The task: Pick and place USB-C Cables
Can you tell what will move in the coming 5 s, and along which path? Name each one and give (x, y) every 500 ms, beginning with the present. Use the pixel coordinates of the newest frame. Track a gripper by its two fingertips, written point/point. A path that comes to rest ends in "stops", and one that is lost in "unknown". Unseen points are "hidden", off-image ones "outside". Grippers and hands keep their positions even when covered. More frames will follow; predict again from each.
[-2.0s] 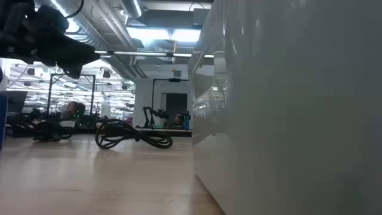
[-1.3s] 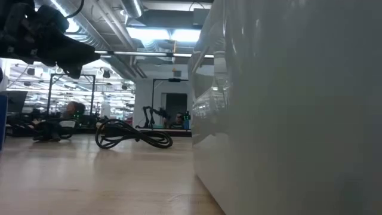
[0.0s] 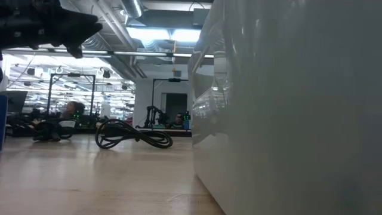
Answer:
robot's left gripper: (101, 25)/(98, 20) (100, 16)/(96, 10) (107, 30)/(104, 25) (108, 31)/(105, 26) (108, 32)/(105, 27) (108, 38)/(106, 34) (108, 38)/(106, 34) (108, 43)/(106, 39) (108, 44)/(106, 40) (108, 45)/(106, 41) (110, 48)/(108, 44)
robot's right gripper: (290, 47)/(284, 61) outside/(294, 13) outside (271, 21)/(265, 34) (265, 75)/(262, 81) (249, 104)/(244, 104) (244, 130)/(238, 126) (246, 141)/(243, 138) (233, 98)/(233, 98) (287, 0)/(284, 4) (365, 5)/(347, 26)

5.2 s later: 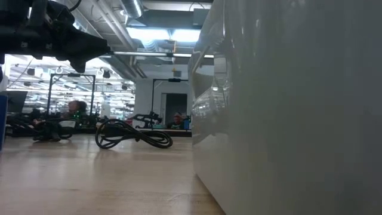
white plastic bin: (289, 107) (302, 109) (302, 109) (300, 108) stops
robot's right gripper: (373, 7)/(349, 33) (364, 8)/(339, 33) (313, 99)/(305, 104) (346, 94)/(333, 103) (366, 88)/(349, 100) (341, 123)/(336, 121) (368, 122)/(358, 119) outside (357, 126)/(354, 125) outside/(323, 4) outside/(348, 6)

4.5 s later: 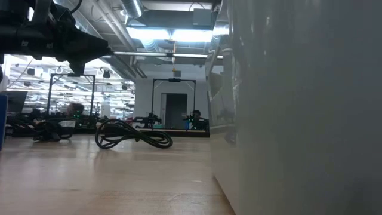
robot's left gripper: (110, 49)/(109, 45) (110, 49)/(109, 45) (110, 49)/(109, 45) (110, 52)/(109, 48) (110, 55)/(109, 51) (110, 55)/(109, 51) (110, 57)/(110, 54) (110, 58)/(110, 55) (110, 62)/(109, 58) stops
robot's right gripper: outside/(323, 4) outside/(348, 6) (250, 33)/(247, 32) (252, 36)/(256, 25) (252, 70)/(256, 65) (244, 79)/(249, 80) (260, 110)/(261, 112) (266, 125)/(264, 125) (267, 134)/(264, 133) (275, 133)/(274, 133) (286, 117)/(286, 117)

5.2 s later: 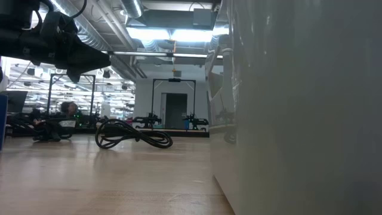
robot's right gripper: (281, 106)/(281, 106) (283, 62)/(283, 62) (342, 3)/(342, 3) outside outside/(366, 9) (225, 54)/(224, 54) (147, 48)/(147, 50) (140, 92)/(140, 93) (138, 112)/(137, 114) (151, 137)/(150, 138) (159, 143)/(159, 143)

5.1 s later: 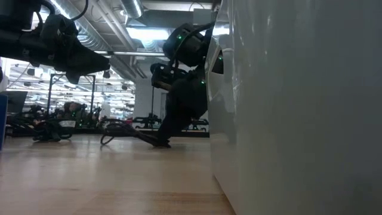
coiled black USB-C cable: (133, 134) (167, 68) hidden hidden hidden hidden hidden hidden hidden hidden hidden
robot's left gripper: (109, 65)/(109, 62) (109, 67)/(109, 64) (109, 67)/(109, 64) (109, 67)/(109, 64) (109, 67)/(109, 64) (109, 67)/(109, 64) (106, 78)/(106, 75) stops
robot's right gripper: (156, 140)/(156, 140) (190, 75)/(190, 75) (289, 17)/(289, 17) outside/(372, 21) (362, 12)/(340, 27) (296, 30)/(290, 36) (297, 37)/(290, 47) (322, 33)/(310, 44) (329, 35)/(317, 43) (323, 56)/(311, 61) (324, 68)/(313, 73)

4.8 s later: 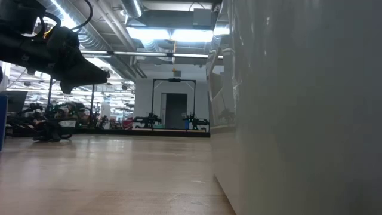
robot's left gripper: (107, 79)/(107, 75) (107, 79)/(107, 75) (107, 79)/(107, 76) (107, 79)/(107, 75) (107, 79)/(107, 75) (107, 78)/(107, 75) (98, 64)/(99, 61) (85, 89)/(87, 89) (81, 91)/(85, 90) (78, 95)/(82, 94) (64, 107)/(73, 107)
robot's right gripper: (322, 67)/(311, 72) (321, 67)/(311, 71) (303, 63)/(297, 66) (300, 57)/(294, 60) (313, 55)/(305, 58) stops

